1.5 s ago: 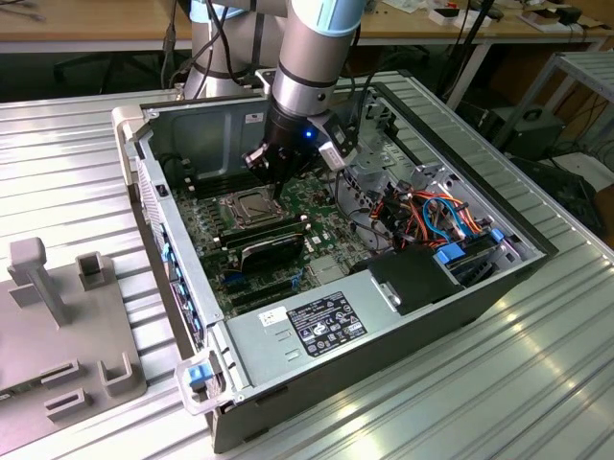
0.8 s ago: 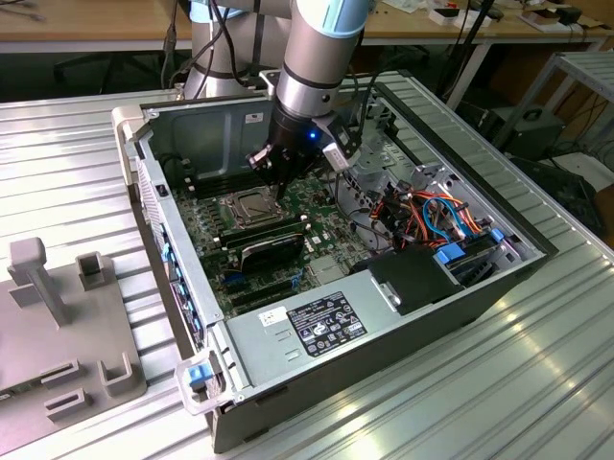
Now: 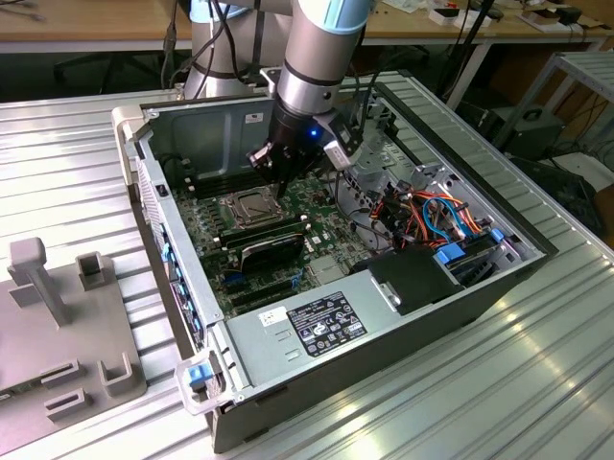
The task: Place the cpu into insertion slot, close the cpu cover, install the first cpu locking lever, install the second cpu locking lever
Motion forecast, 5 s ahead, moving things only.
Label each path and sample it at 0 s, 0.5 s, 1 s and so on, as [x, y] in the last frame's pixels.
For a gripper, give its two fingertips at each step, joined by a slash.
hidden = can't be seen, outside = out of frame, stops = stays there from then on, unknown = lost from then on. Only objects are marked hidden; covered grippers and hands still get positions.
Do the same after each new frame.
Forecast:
metal cpu locking lever: [285, 203] [285, 203] [285, 203] [285, 203] [283, 203] [281, 203] [279, 203] [279, 203] [279, 203] [278, 203] [273, 206]
gripper: [278, 192]/[278, 193] [281, 191]/[280, 191] [284, 197]/[284, 197] [288, 203]/[287, 203] [288, 209]/[287, 209] [282, 213]/[281, 213] [281, 213]/[280, 213] [281, 213]/[280, 213] [281, 213]/[280, 213] [280, 213]/[280, 213] [276, 216]/[275, 216]

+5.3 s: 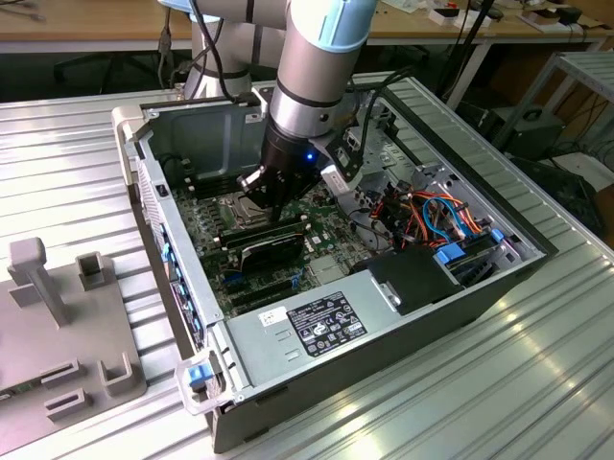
metal cpu locking lever: [269, 208] [269, 208] [269, 209] [266, 212] [263, 214] [261, 217] stops
gripper: [273, 217]/[273, 217] [276, 216]/[276, 216] [282, 211]/[282, 212] [273, 214]/[273, 214] [265, 217]/[265, 217] [262, 219]/[262, 219] stops

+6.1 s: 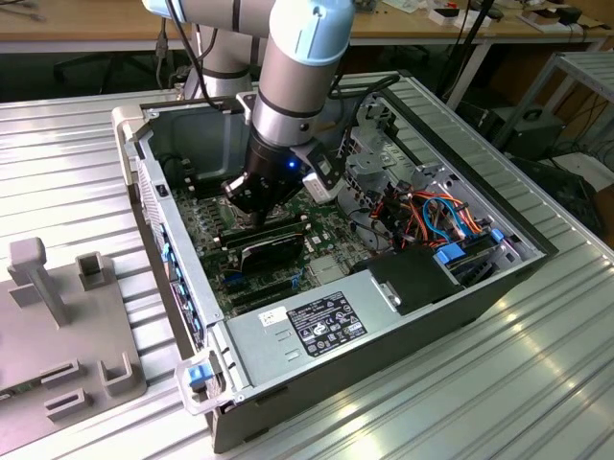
gripper: [258, 220]/[258, 220] [258, 221]/[257, 221] [257, 221]/[257, 221] [257, 221]/[256, 221] [257, 221]/[256, 221] [256, 223]/[256, 223] [255, 225]/[255, 225] [254, 224]/[253, 224] [251, 224]/[250, 224] [247, 224]/[247, 225] [241, 226]/[241, 226]

